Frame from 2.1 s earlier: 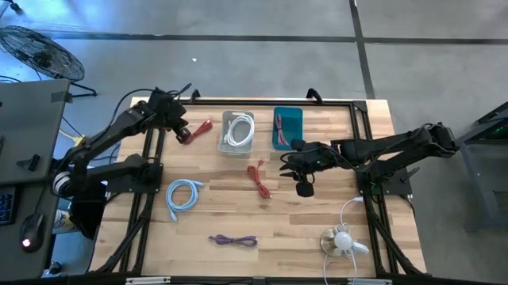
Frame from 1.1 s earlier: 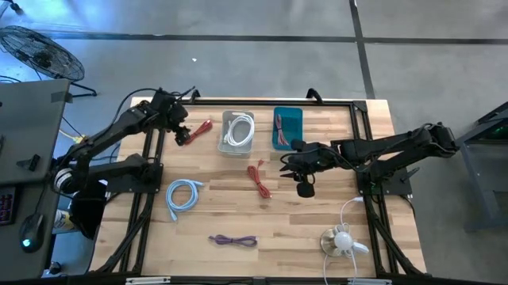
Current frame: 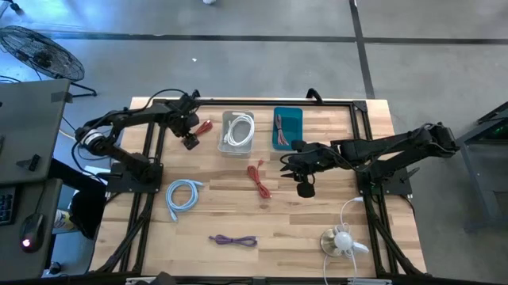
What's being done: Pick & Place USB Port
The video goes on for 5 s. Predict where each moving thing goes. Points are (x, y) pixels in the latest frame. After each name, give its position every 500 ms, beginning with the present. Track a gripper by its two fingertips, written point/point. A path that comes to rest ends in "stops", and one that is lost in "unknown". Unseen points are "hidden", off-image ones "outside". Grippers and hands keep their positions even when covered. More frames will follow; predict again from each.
dark red bundled cable: (197, 132) (199, 132) (195, 129) (191, 124) (194, 122) (201, 127) (215, 132) (233, 138) (245, 142) (249, 144) (253, 146)
robot's left gripper: (187, 133)/(193, 142) (189, 138)/(190, 139) (184, 137)/(184, 138) (184, 128)/(185, 129) (188, 128)/(189, 129) (199, 133)/(199, 134) (213, 140)/(213, 141) (234, 140)/(234, 141) (247, 147)/(247, 149) (251, 148)/(251, 149) (254, 149)/(253, 150)
robot's right gripper: (282, 176)/(281, 172) (282, 176)/(281, 172) (282, 176)/(281, 172) (280, 173)/(280, 168) (273, 166)/(273, 162) (263, 156)/(263, 148) (257, 149)/(257, 136) (257, 155)/(256, 141) (256, 152)/(255, 139) (255, 153)/(254, 139) (251, 151)/(250, 141)

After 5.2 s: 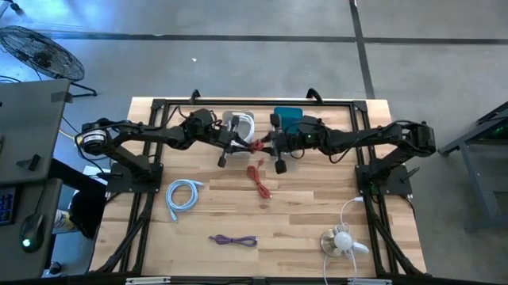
dark red bundled cable: (255, 146) (260, 139) (275, 123) (287, 114) (287, 115) (286, 122) (285, 128) (283, 133) (280, 139) stops
robot's left gripper: (254, 149)/(253, 150) (254, 147)/(253, 153) (247, 148)/(244, 155) (230, 140)/(229, 147) (223, 142)/(221, 148) (223, 142)/(221, 149) (223, 142)/(221, 149) (222, 143)/(221, 150) (226, 147)/(224, 153) (235, 160)/(233, 165) (238, 160)/(235, 165)
robot's right gripper: (251, 147)/(250, 145) (253, 143)/(253, 141) (275, 118)/(275, 116) (283, 111)/(283, 110) (284, 116)/(285, 115) (282, 122)/(287, 117) (284, 125)/(289, 120) (279, 120)/(282, 115) (273, 127)/(275, 120) (275, 152)/(274, 143) (277, 164)/(275, 155)

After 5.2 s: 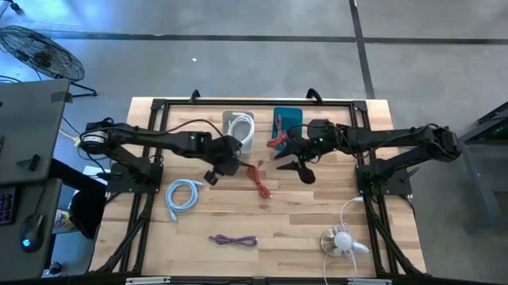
red bundled cable: (259, 180) (259, 180) (259, 180) (259, 180) (259, 180) (259, 181) (260, 181) (262, 180) (261, 173) (264, 166) (268, 170)
robot's left gripper: (238, 165)/(235, 169) (246, 170)/(243, 175) (257, 168)/(250, 177) (258, 173)/(248, 183) (260, 172)/(251, 182) (261, 172)/(251, 182) (262, 175)/(252, 184) (257, 176)/(256, 177) (253, 170)/(253, 171) (256, 163)/(256, 163) (263, 168)/(263, 168)
robot's right gripper: (277, 169)/(275, 160) (286, 175)/(283, 165) (291, 186)/(289, 176) (295, 194)/(293, 183) (296, 196)/(295, 186) (296, 196)/(295, 186) (296, 197)/(295, 186) (295, 200)/(293, 190) (298, 206)/(295, 195) (298, 203)/(296, 192) (295, 200)/(293, 189)

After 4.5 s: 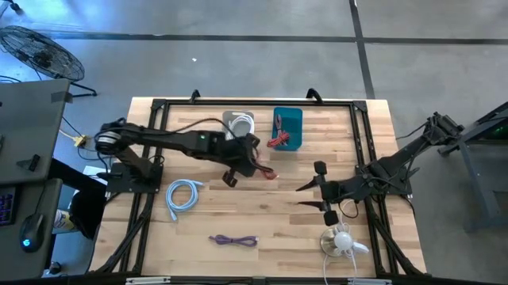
red bundled cable: (264, 166) (268, 170) (269, 173) (271, 173) (271, 173) (272, 174) (275, 165) (286, 133) (291, 114) (292, 115) (293, 120)
robot's left gripper: (256, 163)/(256, 163) (263, 168)/(263, 168) (266, 171)/(265, 171) (267, 171)/(266, 171) (267, 171)/(267, 171) (268, 172)/(268, 173) (265, 167)/(263, 171) (251, 165)/(249, 168) (244, 168)/(242, 171) stops
robot's right gripper: (298, 203)/(296, 192) (295, 200)/(293, 189) (290, 191)/(288, 179) (280, 182)/(279, 169) (273, 182)/(271, 168) (266, 184)/(264, 174) (267, 169)/(267, 167) (279, 133)/(280, 131) (287, 108)/(288, 107) (288, 111)/(289, 111) (285, 119)/(286, 118)

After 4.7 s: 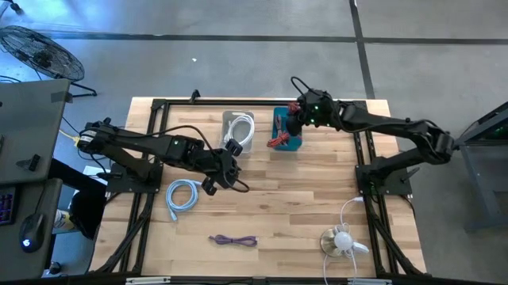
red bundled cable: (293, 117) (292, 122) (292, 127) (291, 132) stops
robot's left gripper: (241, 169)/(239, 172) (240, 169)/(238, 172) (238, 171)/(236, 173) (238, 171)/(236, 173) (237, 171)/(235, 173) (219, 166)/(217, 169) (196, 167)/(195, 171) (195, 181)/(194, 184) (194, 179)/(194, 183) (192, 176)/(192, 182) (187, 177)/(190, 189)
robot's right gripper: (287, 114)/(288, 113) (284, 121)/(285, 120) (285, 124)/(286, 123) (279, 127)/(284, 124) (274, 120)/(279, 115) (277, 151)/(277, 141) (278, 168)/(277, 157) (280, 180)/(278, 169) (283, 190)/(280, 179) (285, 194)/(282, 183) (285, 195)/(283, 183)

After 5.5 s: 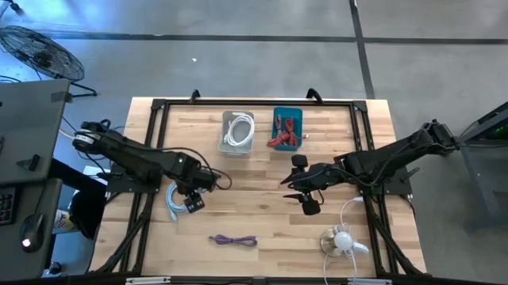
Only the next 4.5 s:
light blue coiled cable: (183, 196) (183, 196) (183, 192) (184, 187) (192, 171) (211, 130) (227, 110) (233, 115) (234, 124) (238, 129)
robot's left gripper: (189, 191)/(193, 202) (186, 194)/(192, 204) (190, 197)/(195, 208) (187, 200)/(188, 201) (192, 186)/(193, 188) (212, 147)/(212, 148) (229, 125)/(229, 127) (233, 128)/(233, 130) (234, 138)/(234, 139) (236, 135)/(236, 143)

